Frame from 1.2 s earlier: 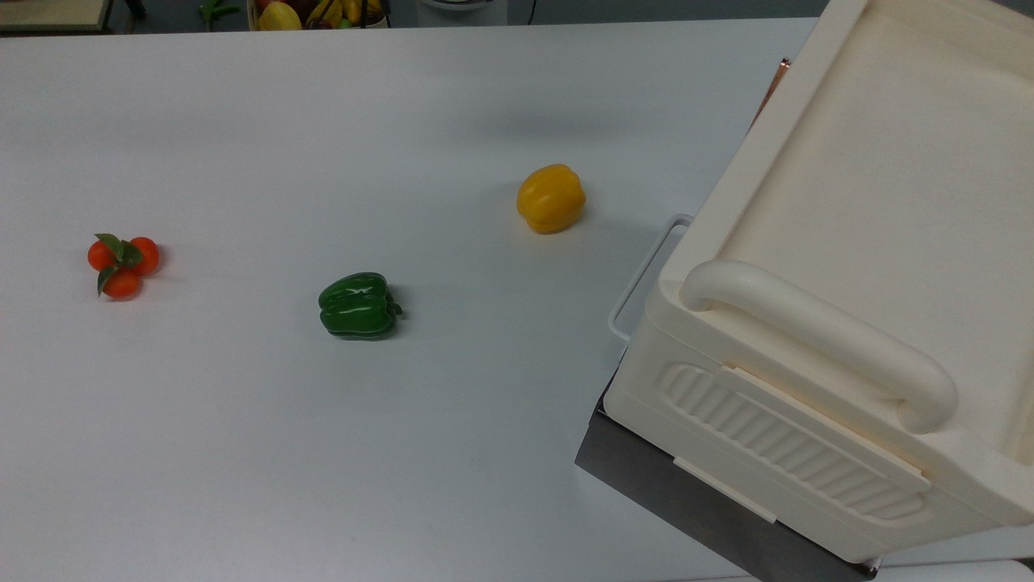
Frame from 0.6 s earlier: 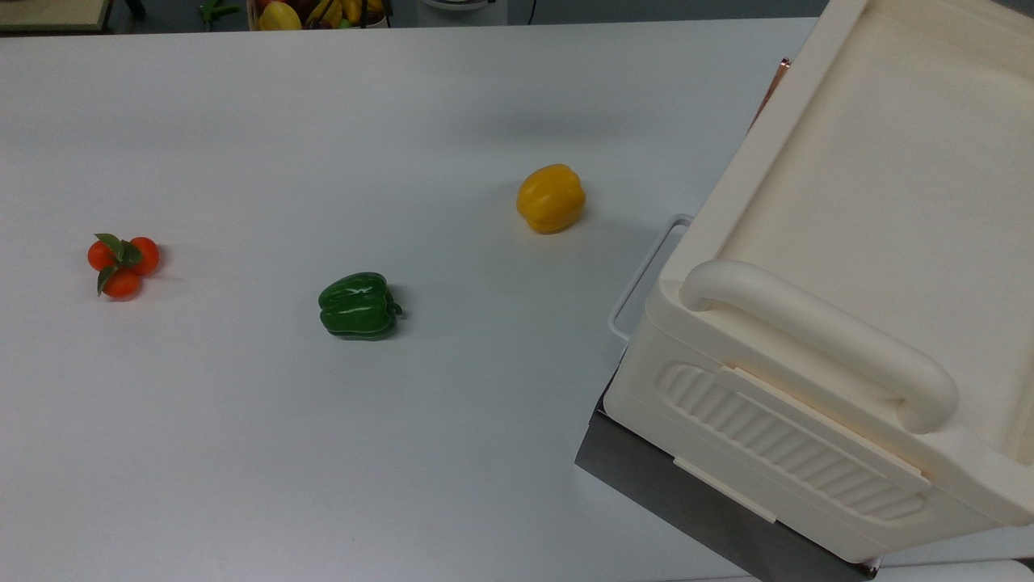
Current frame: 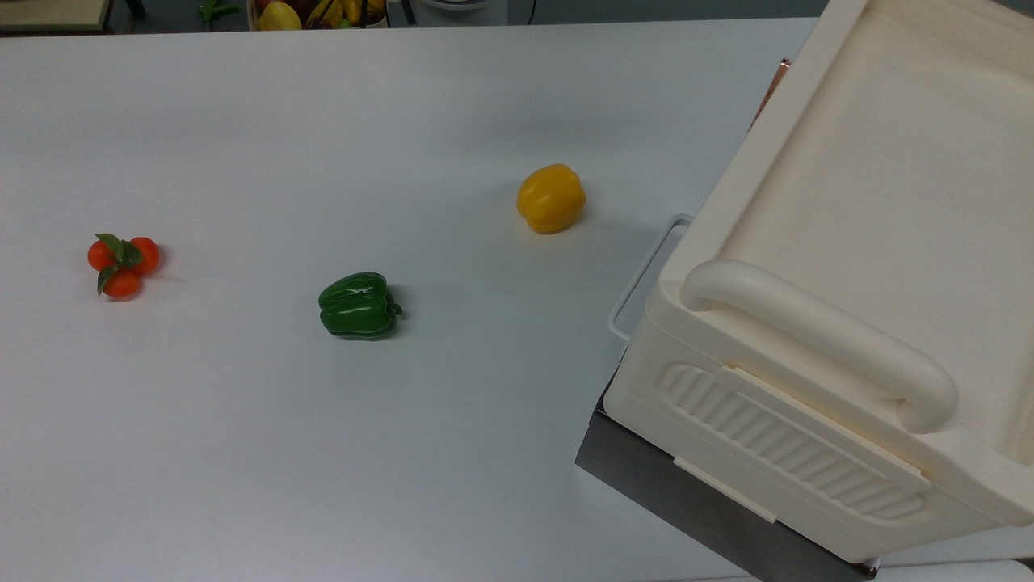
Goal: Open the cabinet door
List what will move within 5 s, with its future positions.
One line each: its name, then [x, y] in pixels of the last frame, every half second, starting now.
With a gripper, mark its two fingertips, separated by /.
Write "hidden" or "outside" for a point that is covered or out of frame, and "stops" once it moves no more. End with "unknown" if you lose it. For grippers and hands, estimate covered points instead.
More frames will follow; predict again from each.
cream cabinet door with copper handle: [717, 197] [717, 197] [717, 197] [717, 197] [717, 197] [717, 197] [717, 197] [717, 197] [716, 197] [708, 193] [688, 185]
gripper: [419, 15]/outside [512, 25]/outside [618, 29]/outside [676, 44]/[695, 23] [713, 75]/[728, 56] [724, 96]/[739, 76] [759, 91]/[773, 72] [773, 99]/[784, 82] [777, 95]/[783, 85] [749, 84]/[756, 74] [715, 74]/[723, 64]

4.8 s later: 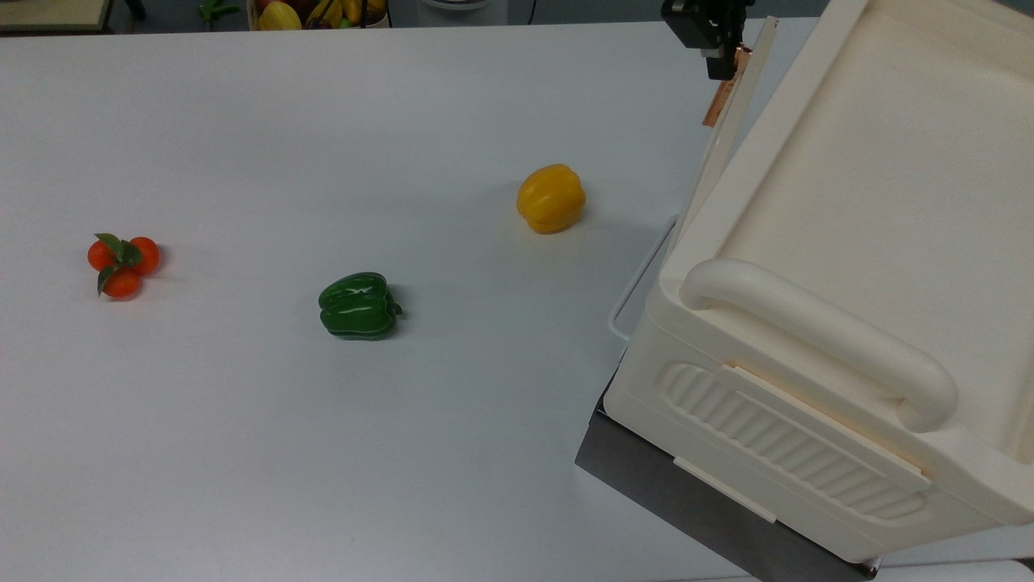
cream cabinet door with copper handle: [696, 188] [675, 181] [640, 178] [602, 183] [588, 186] [583, 188] [577, 189] [558, 198] [545, 205] stops
gripper: [729, 78]/[736, 68] [681, 67]/[689, 57] [594, 70]/[608, 57] [474, 99]/[518, 71] [404, 86]/[478, 47] [440, 70]/[523, 19] [440, 98]/[525, 50] [370, 109]/[463, 67] [301, 141]/[403, 108] [267, 27]/outside outside

